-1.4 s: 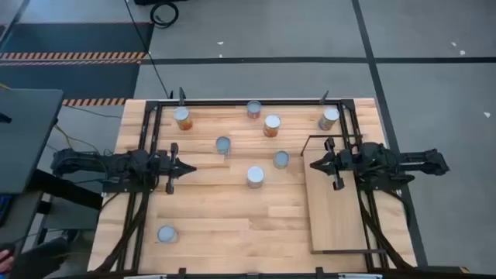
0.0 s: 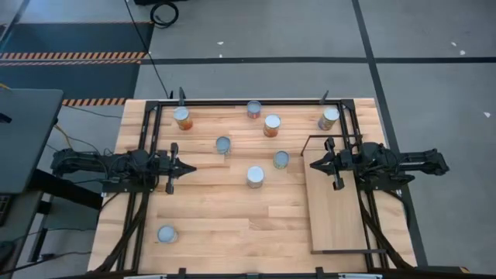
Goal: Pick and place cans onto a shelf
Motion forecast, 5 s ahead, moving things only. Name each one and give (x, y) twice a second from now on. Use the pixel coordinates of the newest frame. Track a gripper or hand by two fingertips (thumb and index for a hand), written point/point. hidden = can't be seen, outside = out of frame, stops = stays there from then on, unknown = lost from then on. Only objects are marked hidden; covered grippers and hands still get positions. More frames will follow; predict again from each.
robot's right gripper: (309, 165)/(309, 164) (309, 165)/(309, 164) (309, 165)/(309, 164) (309, 165)/(309, 164) (309, 165)/(309, 164) (311, 157)/(311, 155) (329, 141)/(328, 140) (325, 104)/(327, 103) (318, 92)/(335, 86) (318, 100)/(337, 98) (320, 106)/(338, 103)

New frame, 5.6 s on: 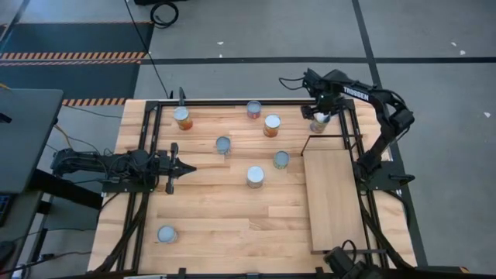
tall can with brown label: (320, 122) (308, 127) (308, 127) (308, 127) (308, 127) (308, 127) (309, 127) (308, 126) (300, 128) (281, 141) (300, 162)
robot's right gripper: (312, 120)/(329, 116) (303, 127)/(317, 118) (310, 134)/(308, 117) (310, 132)/(310, 115) (302, 115)/(315, 105) (300, 120)/(315, 112) (303, 126)/(318, 118) (302, 128)/(316, 122) (293, 117)/(308, 110) (274, 135)/(290, 130) (300, 202)/(319, 197)

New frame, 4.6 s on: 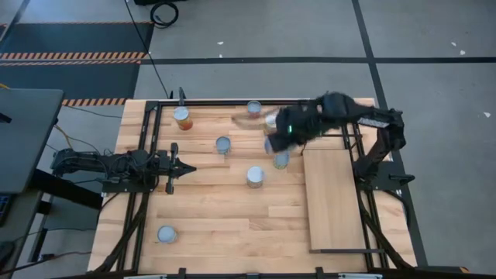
tall can with brown label: (277, 143) (305, 167) (325, 181) (317, 164) stops
robot's right gripper: (276, 147)/(292, 142) (309, 206)/(328, 202) (320, 178)/(338, 180) (311, 158)/(328, 164) (310, 156)/(330, 162) (302, 157)/(321, 157) (258, 190)/(262, 170) (252, 187)/(247, 168) (256, 187)/(249, 169) (267, 187)/(259, 170) (264, 185)/(255, 170)

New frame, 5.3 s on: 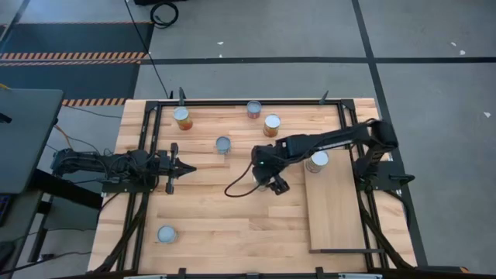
tall can with pale label: (261, 180) (304, 164) (332, 157) (341, 158) (343, 159) (342, 160) stops
hand on the left: outside outside outside outside outside outside outside outside (160, 36)/(157, 39) (200, 14)/(197, 20) (197, 10)/(193, 16)
hand on the right: outside outside (9, 42)/(16, 48) (43, 29)/(52, 35) (80, 11)/(87, 18) (95, 4)/(101, 10) outside outside outside outside (281, 2)/(295, 8)
robot's left gripper: (196, 169)/(196, 169) (196, 169)/(196, 169) (196, 169)/(196, 169) (196, 169)/(196, 169) (196, 169)/(196, 169) (196, 169)/(196, 169) (196, 169)/(196, 169) (196, 169)/(196, 169) (196, 168)/(196, 168) (196, 157)/(196, 157) (204, 146)/(206, 151)
robot's right gripper: (267, 187)/(258, 171) (300, 177)/(294, 157) (339, 165)/(336, 147) (345, 164)/(345, 147) (342, 165)/(343, 148) stops

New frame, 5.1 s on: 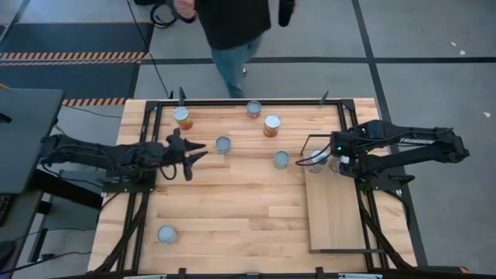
hand on the left: (193, 11)/(189, 17) (215, 76)/(212, 82) (289, 55)/(287, 62) (318, 14)/(312, 22) (248, 38)/(243, 44) outside outside outside outside outside outside
hand on the right: (281, 2)/(295, 8) (301, 20)/(319, 29) (324, 28)/(341, 40) (333, 37)/(349, 49) (329, 43)/(345, 57) (311, 44)/(327, 59) (304, 41)/(321, 57) (307, 40)/(321, 58) (312, 45)/(315, 65) (279, 25)/(274, 43) (232, 5)/(227, 14)
robot's left gripper: (206, 146)/(208, 152) (207, 144)/(210, 151) (188, 118)/(197, 126) (173, 114)/(187, 118) (175, 108)/(188, 111) (175, 107)/(185, 109) (172, 109)/(188, 112) (173, 109)/(188, 111) (172, 112)/(188, 115) (173, 110)/(189, 114) (177, 109)/(191, 114)
robot's right gripper: (341, 167)/(345, 149) (339, 160)/(345, 142) (311, 151)/(314, 130) (276, 169)/(275, 146) (265, 180)/(264, 158) stops

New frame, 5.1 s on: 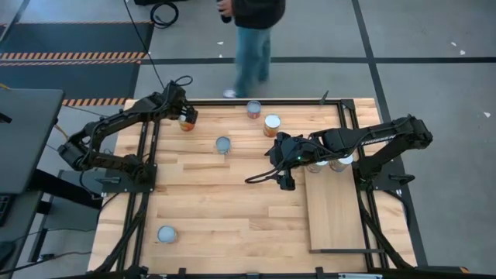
tall can with orange label: (185, 119) (185, 119) (185, 119) (185, 119) (185, 119) (185, 119) (184, 118) (194, 119) (217, 139) (242, 170) (267, 201)
robot's left gripper: (176, 109)/(191, 113) (179, 107)/(194, 112) (176, 107)/(189, 112) (174, 109)/(189, 113) (175, 112)/(190, 116) (176, 113)/(190, 117) (176, 114)/(190, 117) (187, 113)/(198, 118) (222, 136)/(229, 149) (260, 187)/(265, 203) (267, 191)/(271, 209)
robot's right gripper: (266, 178)/(265, 156) (266, 178)/(265, 156) (266, 178)/(265, 156) (267, 180)/(265, 158) (267, 180)/(265, 159) (267, 180)/(265, 159) (267, 180)/(265, 159) (268, 178)/(267, 156) (287, 188)/(285, 166) (297, 211)/(293, 187) (287, 218)/(283, 196)

